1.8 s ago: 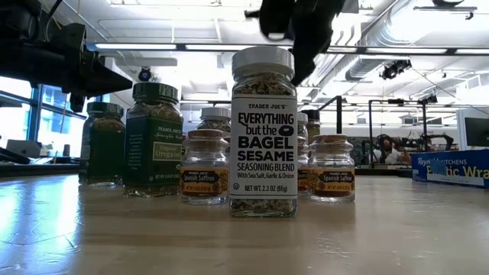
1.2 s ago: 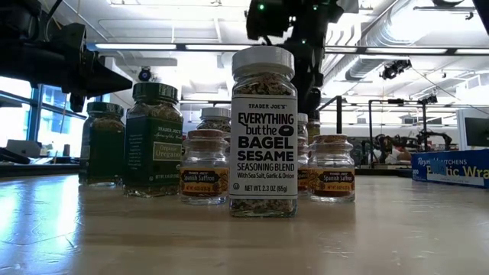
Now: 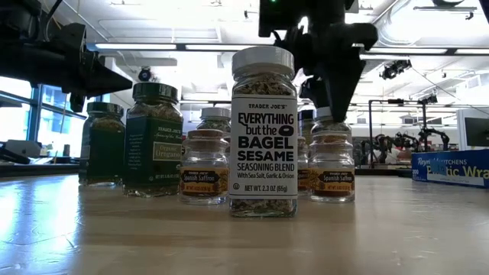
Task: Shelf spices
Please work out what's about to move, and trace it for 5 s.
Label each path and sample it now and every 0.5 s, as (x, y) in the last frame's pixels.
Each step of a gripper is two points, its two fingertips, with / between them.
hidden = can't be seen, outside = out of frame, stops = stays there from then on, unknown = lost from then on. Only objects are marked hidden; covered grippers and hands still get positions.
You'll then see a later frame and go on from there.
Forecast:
white-lidded bagel seasoning jar: (331, 144) (362, 140) (340, 142) (326, 145) (326, 145) (326, 145) (345, 122) hidden hidden hidden hidden
robot's right gripper: (337, 125)/(327, 132) (360, 120)/(372, 124) (322, 119)/(346, 124) (314, 96)/(332, 113) (334, 89)/(308, 102) (336, 121)/(313, 130) (343, 96)/(333, 107) (264, 51)/(269, 59) (268, 113)/(270, 115) (269, 121)/(270, 122) (268, 121)/(267, 120)

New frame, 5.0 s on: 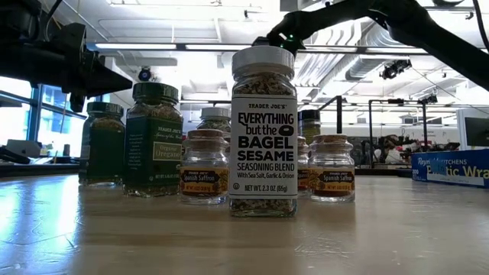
robot's right gripper: (268, 121)/(267, 120) (275, 123)/(270, 119) (271, 112)/(266, 108) (262, 60)/(247, 75) (271, 111)/(253, 115) (285, 134)/(266, 138) (274, 136)/(261, 139) (260, 88)/(256, 92) (273, 115)/(271, 117) (270, 122)/(270, 121) (274, 122)/(275, 120)

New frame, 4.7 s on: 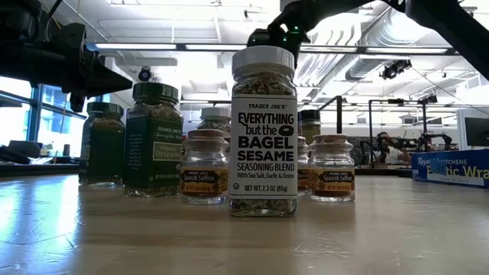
robot's right gripper: (272, 122)/(271, 121) (272, 114)/(274, 112) (242, 96)/(245, 98) (250, 123)/(250, 123) (257, 125)/(257, 125) (248, 118)/(248, 118) (260, 125)/(260, 125) (260, 97)/(260, 97) (277, 102)/(277, 102) (275, 113)/(275, 113) (277, 116)/(277, 116)

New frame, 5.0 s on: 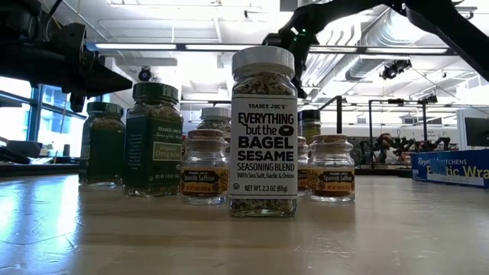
white-lidded bagel seasoning jar: (215, 145) (215, 145) (215, 145) (215, 145) (215, 145) (215, 145) (215, 145) (215, 145) (215, 145) (214, 143) (199, 128)
robot's right gripper: (277, 116)/(277, 116) (273, 117)/(273, 117) (274, 118)/(274, 118) (271, 97)/(271, 97) (244, 36)/(244, 36) (205, 58)/(207, 72) (194, 95)/(211, 111) (196, 104)/(210, 117) (198, 114)/(212, 126) (201, 116)/(210, 124) (196, 93)/(196, 99)

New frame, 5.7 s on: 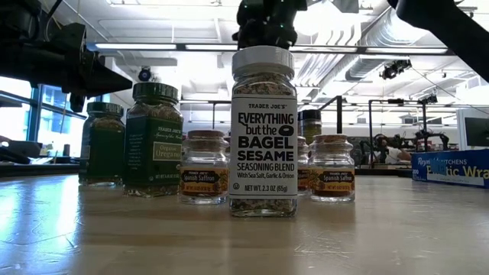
white-lidded bagel seasoning jar: hidden hidden hidden hidden hidden (281, 80) (359, 80) (393, 130) (383, 138) (369, 145) (348, 145)
robot's right gripper: (263, 89)/(262, 89) (241, 94)/(243, 97) (234, 138)/(246, 138) (235, 150)/(244, 150) (236, 130)/(244, 134) (259, 52)/(268, 72) (396, 50)/(416, 68) (374, 121)/(403, 135) (363, 133)/(399, 152) (340, 127)/(374, 148) (287, 76)/(303, 103)

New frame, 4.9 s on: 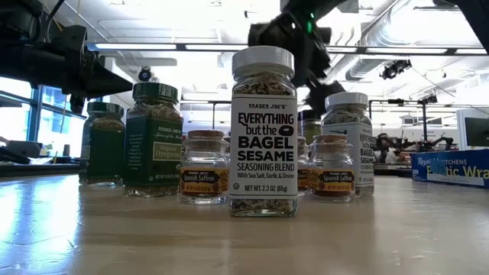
robot's right gripper: (297, 89)/(318, 115) (246, 30)/(248, 52) (261, 57)/(256, 63) (271, 74)/(269, 78) (278, 109)/(278, 110) (275, 119)/(275, 119) (275, 120)/(275, 120) (275, 116)/(275, 116) (272, 104)/(272, 104) (268, 95)/(268, 95) (277, 112)/(277, 112)

